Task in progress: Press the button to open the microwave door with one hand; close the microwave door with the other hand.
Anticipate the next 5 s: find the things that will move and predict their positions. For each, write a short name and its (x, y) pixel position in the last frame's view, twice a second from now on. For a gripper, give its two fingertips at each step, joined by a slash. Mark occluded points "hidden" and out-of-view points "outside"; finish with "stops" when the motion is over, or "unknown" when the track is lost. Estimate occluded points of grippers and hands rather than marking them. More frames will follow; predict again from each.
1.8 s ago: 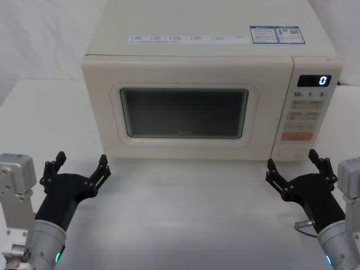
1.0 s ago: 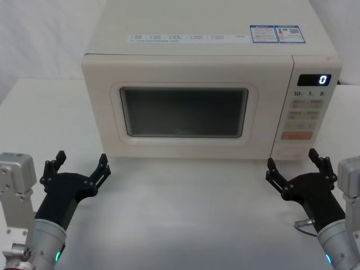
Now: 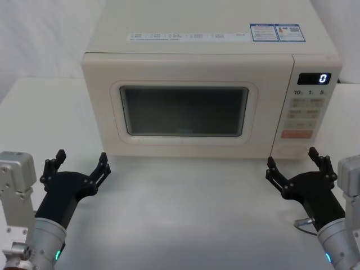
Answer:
right gripper: (271, 158)/(312, 148) (274, 159)/(307, 151) (284, 158)/(300, 154) (290, 157)/(295, 156) (290, 157)/(295, 156) (290, 155)/(295, 154) (289, 153)/(294, 152) (284, 154)/(289, 154) (286, 154)/(291, 153) (286, 152)/(291, 151) (287, 150)/(292, 149)

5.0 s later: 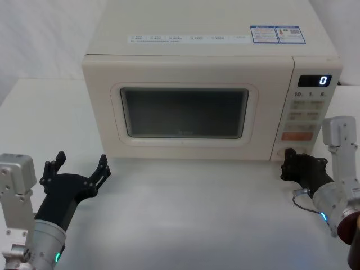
cream microwave door with window: (187, 108) (187, 108) (187, 123) (152, 163) (139, 164) (125, 164) (112, 164) stops
right gripper: (287, 150)/(292, 149) (288, 148)/(293, 148) (286, 146)/(291, 146) (286, 146)/(291, 146) (291, 147)/(296, 147) (296, 149)/(301, 148) (300, 150)/(305, 149) (343, 139)/(348, 138) (359, 128)/(359, 127) (359, 124)/(359, 123) (359, 123)/(359, 121)

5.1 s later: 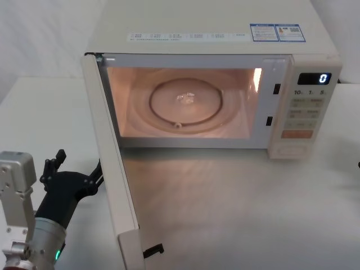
left gripper: (62, 151)/(103, 154) (62, 151)/(103, 154) (62, 153)/(103, 156) (62, 153)/(103, 156) (62, 153)/(103, 156) (47, 150)/(88, 154) (24, 156)/(64, 160) (19, 157)/(49, 160) (27, 157)/(40, 159) (31, 159)/(36, 160) (38, 145)/(42, 147)
right gripper: (359, 123)/(359, 121) (357, 127)/(359, 120) (348, 130)/(359, 123) stops

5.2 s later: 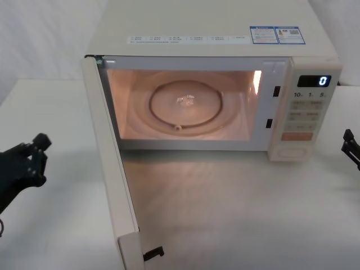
cream microwave door with window: (112, 164) (117, 165) (139, 164) (163, 155) (181, 141) (186, 131) (187, 125) (188, 118) (187, 112) (185, 107) (183, 105)
left gripper: (42, 135)/(47, 138) (82, 128)/(87, 133) (117, 131)/(122, 138) (153, 131)/(158, 136) (183, 121)/(187, 125) (199, 106)/(204, 110) (216, 95)/(222, 98) (229, 87)/(234, 90) (231, 80)/(236, 82) (229, 73)/(234, 76) (229, 80)/(234, 83)

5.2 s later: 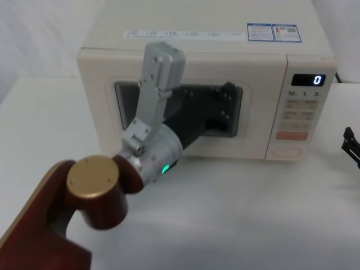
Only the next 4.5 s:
left gripper: (228, 83)/(233, 86) (166, 106)/(171, 108) (104, 129)/(109, 130) (54, 148)/(58, 148) (49, 152)/(54, 152) (46, 154)/(51, 154) (47, 153)/(52, 153) (46, 152)/(54, 152) (39, 151)/(63, 152) (32, 152)/(70, 153)

